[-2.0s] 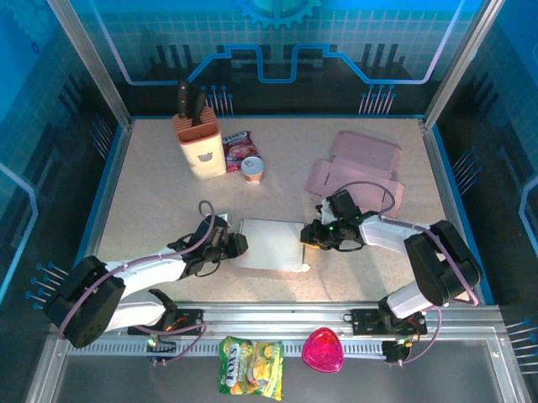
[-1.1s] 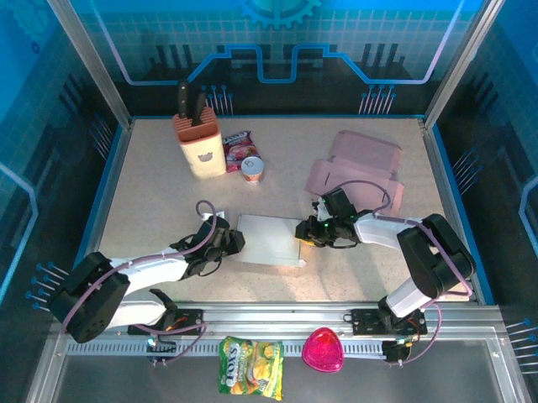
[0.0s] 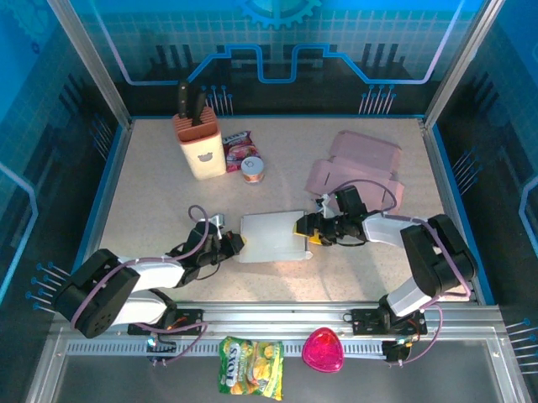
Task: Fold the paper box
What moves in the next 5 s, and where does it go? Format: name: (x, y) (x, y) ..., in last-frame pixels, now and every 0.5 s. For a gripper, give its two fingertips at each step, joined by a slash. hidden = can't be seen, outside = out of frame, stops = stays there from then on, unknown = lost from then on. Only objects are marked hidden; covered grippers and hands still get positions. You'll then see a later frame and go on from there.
white paper box: (274, 238) (272, 231) (280, 225) (289, 221) (293, 220) (293, 221) (285, 230) (274, 236) stops
robot's left gripper: (242, 240)/(243, 240) (241, 240)/(246, 238) (245, 232)/(259, 239) (256, 226)/(269, 245) (266, 224)/(271, 236) (269, 230)/(272, 237) (262, 241)/(265, 246) (254, 250)/(258, 256) (256, 246)/(261, 253) (258, 241)/(265, 251) (263, 240)/(267, 246)
robot's right gripper: (294, 231)/(305, 238) (286, 225)/(290, 230) (293, 219)/(296, 225) (304, 213)/(306, 219) (306, 217)/(307, 223) (313, 209)/(316, 226) (335, 213)/(341, 226) (302, 239)/(315, 249) (295, 225)/(307, 237) (294, 226)/(303, 237) (297, 226)/(308, 237)

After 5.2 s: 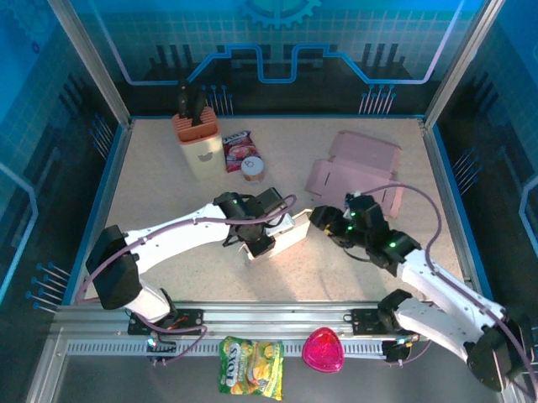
robot's left gripper: (262, 240)/(265, 246) (257, 242)/(260, 249) (257, 245)/(260, 251) (257, 245)/(260, 251) (257, 245)/(260, 251) (257, 245)/(260, 251) (257, 245)/(260, 251) (258, 242)/(262, 251) (257, 240)/(261, 249) (252, 227)/(264, 244) (230, 224)/(246, 235)
robot's right gripper: (311, 216)/(323, 226) (309, 210)/(320, 210) (297, 217)/(307, 214) (299, 222)/(307, 219) (303, 223)/(309, 221) (305, 224)/(310, 222) (307, 224)/(308, 223) (311, 225)/(312, 224) (311, 227)/(312, 226) (316, 226)/(317, 226) (315, 225)/(316, 225)

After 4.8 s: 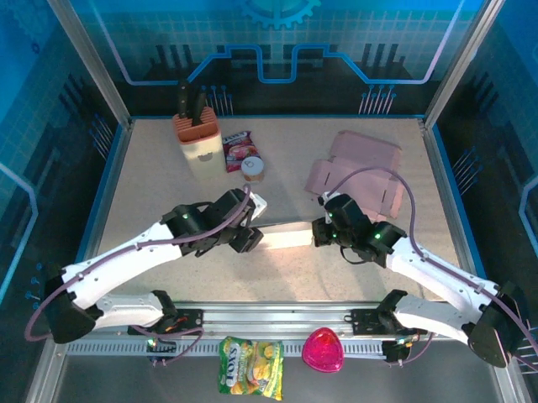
robot's left gripper: (239, 220)/(255, 234) (226, 228)/(237, 236) (233, 224)/(241, 230) (235, 224)/(239, 227) (238, 224)/(239, 225) (241, 225)/(241, 225) (242, 229)/(242, 229) (241, 230)/(242, 230) (243, 231)/(243, 231) stops

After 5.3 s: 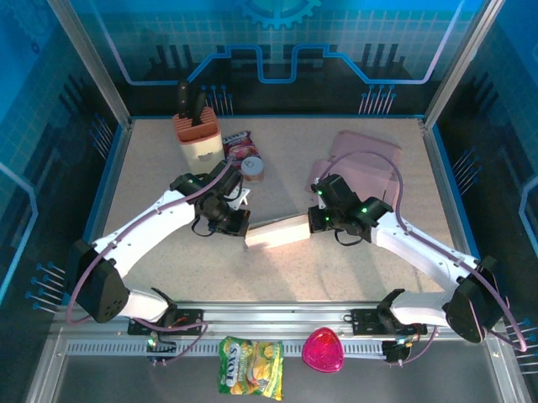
robot's left gripper: (244, 234)/(245, 234) (244, 234)/(244, 234) (243, 232)/(243, 232) (243, 233)/(243, 233) (244, 233)/(245, 234) (245, 235)/(245, 235) (238, 228)/(252, 230) (238, 231)/(252, 230) (235, 227)/(248, 222) (238, 228)/(246, 225) (242, 226)/(246, 225)
robot's right gripper: (312, 218)/(313, 218) (312, 218)/(313, 218) (310, 220)/(314, 220) (305, 221)/(324, 221) (301, 218)/(314, 236) (307, 215)/(313, 233) (307, 215)/(310, 229) stops

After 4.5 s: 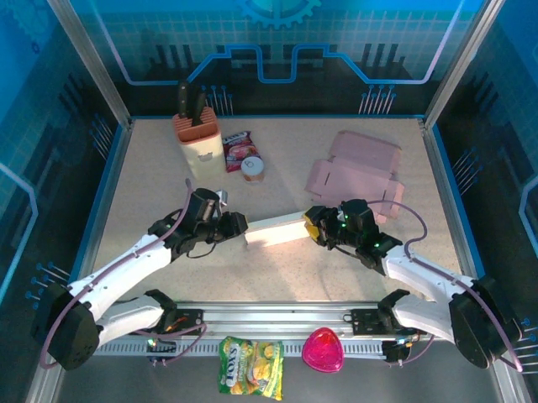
white paper box: (278, 229) (278, 229) (279, 230) (280, 230) (281, 230) (284, 236) (288, 245) (288, 250) (281, 249) (251, 242) (208, 227)
robot's left gripper: (238, 228)/(246, 225) (242, 226)/(246, 225) (236, 231)/(246, 227) (236, 239)/(248, 235) (243, 235)/(249, 233) (248, 234)/(250, 234) (250, 245)/(252, 245) (247, 252)/(254, 252) (253, 247)/(263, 249) (236, 249)/(245, 251) (228, 250)/(237, 251)
robot's right gripper: (305, 215)/(308, 226) (305, 216)/(308, 225) (305, 216)/(307, 224) (305, 216)/(308, 224) (306, 216)/(308, 224) (314, 207)/(323, 229) (317, 217)/(326, 238) (321, 239)/(334, 252) (314, 255)/(325, 261) (277, 245)/(281, 247) (228, 230)/(232, 232)

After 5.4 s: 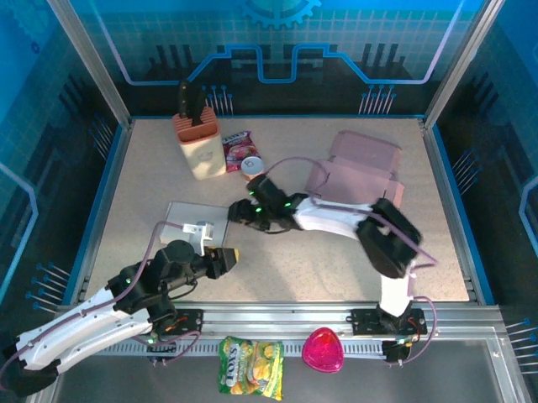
pink flat cardboard box blank: (357, 175) (357, 175) (339, 191) (322, 206) (311, 216) stops
robot's left gripper: (228, 251)/(237, 252) (246, 250)/(256, 250) (252, 247)/(261, 247) (250, 256)/(260, 252) (260, 250)/(268, 243) (264, 245)/(269, 238) (266, 242)/(270, 236) (262, 243)/(266, 237) (260, 244)/(263, 237) (264, 240)/(267, 233) (265, 235)/(265, 235)
robot's right gripper: (231, 217)/(245, 222) (337, 182)/(347, 191) (318, 200)/(329, 207) (289, 240)/(302, 244) (300, 230)/(312, 236) (311, 226)/(323, 233) (337, 216)/(348, 225) stops

